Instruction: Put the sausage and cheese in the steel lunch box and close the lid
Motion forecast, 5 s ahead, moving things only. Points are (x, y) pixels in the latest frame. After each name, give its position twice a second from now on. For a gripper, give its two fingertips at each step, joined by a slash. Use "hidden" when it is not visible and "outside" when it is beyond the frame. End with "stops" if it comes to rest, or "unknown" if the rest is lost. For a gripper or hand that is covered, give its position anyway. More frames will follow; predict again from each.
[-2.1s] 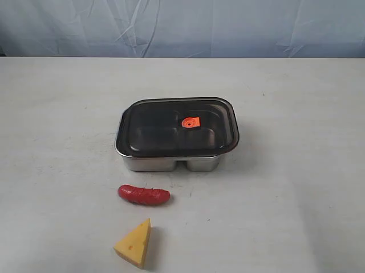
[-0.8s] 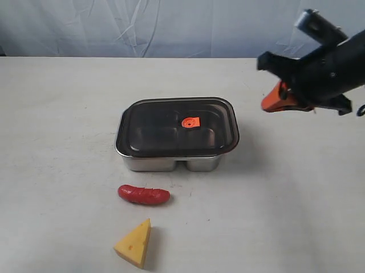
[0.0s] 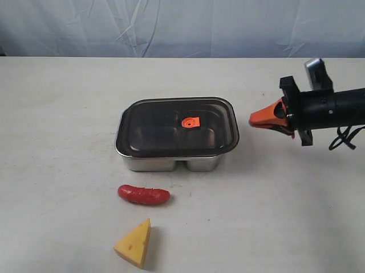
dark translucent lid with orange seal: (178, 127) (178, 127) (176, 127) (217, 105) (284, 81) (334, 82) (318, 176) (300, 195) (289, 206) stops
robot's right gripper: (252, 116)/(253, 118) (226, 127)/(238, 145) (221, 130)/(225, 137) (222, 97)/(225, 102) (238, 54)/(242, 58) outside (322, 206)/(327, 194) (291, 241)/(311, 210) (212, 233)/(232, 206) (129, 226)/(147, 198) (130, 224)/(147, 199)

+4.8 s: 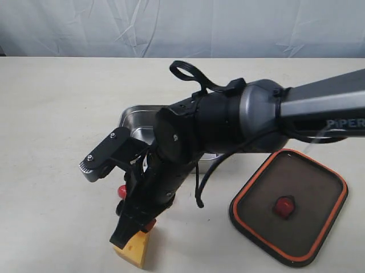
robot's right gripper: (128, 228)/(144, 202) (127, 220)/(144, 196) (138, 210)/(139, 209) (133, 225)/(148, 201) (139, 220)/(150, 201) (139, 202)/(139, 202) (133, 190)/(133, 189) (127, 207)/(146, 180) (137, 206)/(150, 183) (139, 207)/(154, 181) (148, 211)/(159, 193)

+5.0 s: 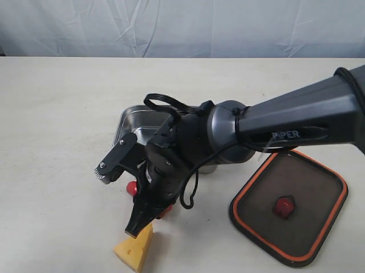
red sausage: (149, 199) (145, 184) (184, 110) (168, 119) (151, 129) (150, 130) (151, 131) (151, 131) (151, 131) (152, 142) (150, 149)
robot's right gripper: (148, 211)/(159, 193) (145, 198)/(156, 180) (173, 122)/(190, 113) (169, 132)/(185, 126) (145, 138)/(160, 132) (143, 138)/(159, 133) (144, 140)/(159, 135) (144, 140)/(159, 135) (144, 141)/(159, 135) (147, 153)/(162, 147) (140, 151)/(166, 144)

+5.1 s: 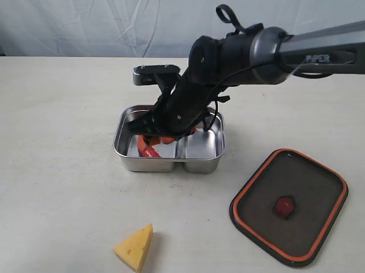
yellow cheese wedge: (136, 249) (136, 249) (136, 249) (136, 249) (135, 249) (139, 252) (153, 216) (204, 133) (203, 138) stops
robot's right gripper: (140, 146)/(164, 140) (124, 189)/(151, 178) (128, 234)/(158, 221) (121, 236)/(158, 230) (115, 240)/(159, 238) (126, 244)/(146, 243) (124, 211)/(144, 208) (189, 108)/(205, 104) (187, 127)/(201, 121) (182, 131)/(217, 121) (212, 132)/(255, 120)

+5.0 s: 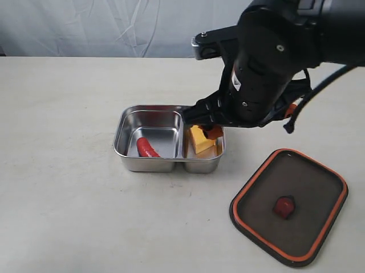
dark translucent lid with orange seal: (289, 206) (289, 206) (290, 206) (277, 204) (257, 195) (243, 181) (221, 173) (198, 163) (177, 138) (161, 96) (130, 105)
robot's left gripper: outside outside outside outside outside outside outside (9, 192)/(9, 192) outside outside outside/(13, 222)
robot's right gripper: (212, 132)/(255, 120) (234, 211)/(277, 198) (231, 222)/(247, 215) (228, 212)/(230, 211) (211, 199)/(213, 198) (219, 171)/(222, 170) (206, 179)/(209, 178) (179, 172)/(181, 170) (166, 138)/(168, 137) (148, 76)/(151, 76) (102, 82)/(105, 82)

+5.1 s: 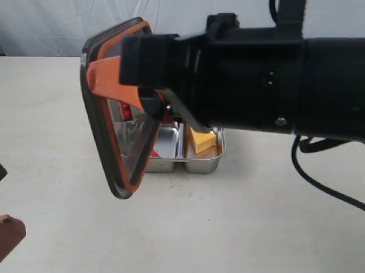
dark translucent lid with orange seal: (125, 106) (70, 112) (40, 115) (57, 106) (72, 103) (53, 79) (34, 66) (26, 127) (20, 132) (13, 105) (20, 111)
robot's left gripper: outside/(14, 222) (1, 167)/(26, 221) outside/(17, 194) (5, 177)/(16, 192) (4, 177)/(15, 190) outside outside outside stops
robot's right gripper: (92, 79)/(95, 80) (18, 94)/(22, 94) outside outside outside outside (220, 102)/(220, 102) (160, 92)/(160, 92) (94, 103)/(94, 103) (91, 102)/(108, 120) (73, 80)/(98, 115)

